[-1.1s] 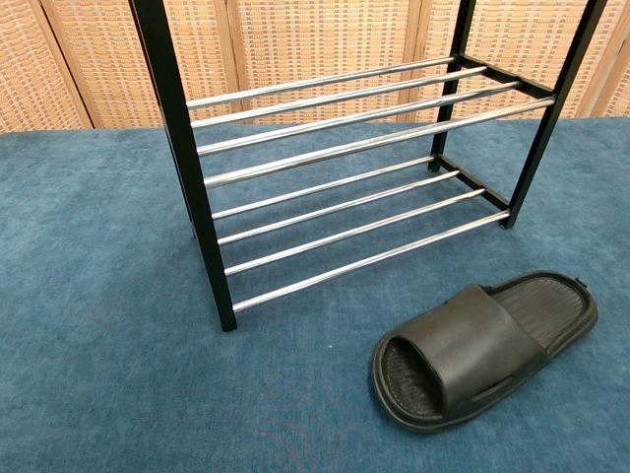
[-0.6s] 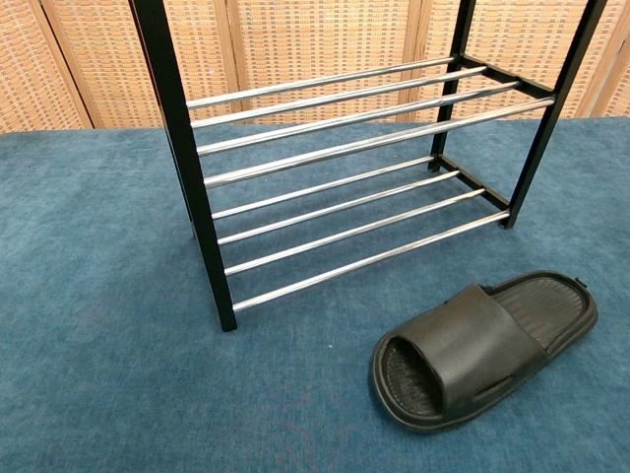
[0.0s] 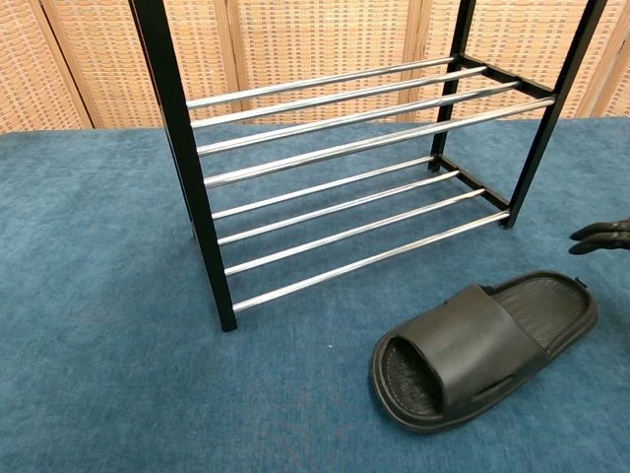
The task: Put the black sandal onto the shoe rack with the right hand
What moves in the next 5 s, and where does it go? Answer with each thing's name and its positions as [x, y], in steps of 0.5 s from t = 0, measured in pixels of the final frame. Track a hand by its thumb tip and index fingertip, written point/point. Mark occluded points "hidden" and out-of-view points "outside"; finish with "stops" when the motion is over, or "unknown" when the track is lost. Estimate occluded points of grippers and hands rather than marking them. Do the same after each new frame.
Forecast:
black sandal: [482, 349] [482, 349] [482, 349] [482, 349] [492, 349] [512, 327] [527, 265] [485, 242] [441, 213] [424, 201] [415, 190]
five-fingered robot hand: [628, 340]/[570, 251] [628, 354]/[525, 265] [610, 359]/[493, 271] [601, 368]/[477, 282] [592, 359]/[497, 285] [616, 351]/[533, 274] [620, 311]/[561, 229] [551, 296]/[530, 220] [478, 266]/[488, 201] [450, 251]/[471, 195] [434, 237]/[459, 185]

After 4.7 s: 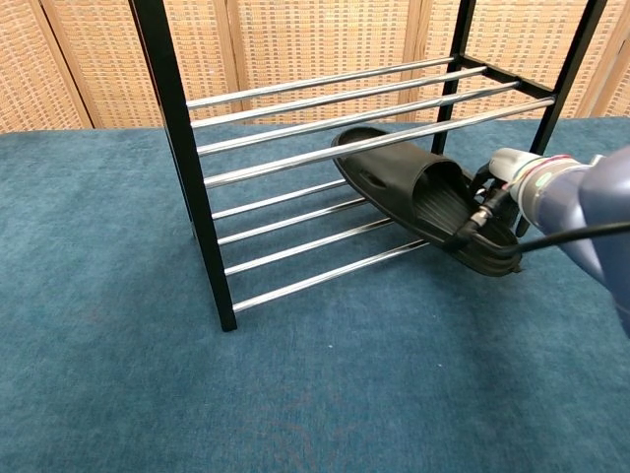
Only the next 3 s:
black sandal: [422, 198] [409, 185] [400, 178] [380, 180] [374, 194] [372, 199] [372, 199]
five-fingered robot hand: [445, 246]/[470, 193] [427, 232]/[452, 180] [412, 225]/[442, 175] [399, 228]/[425, 178] [402, 223]/[436, 167] [421, 242]/[449, 175] [472, 271]/[473, 186]

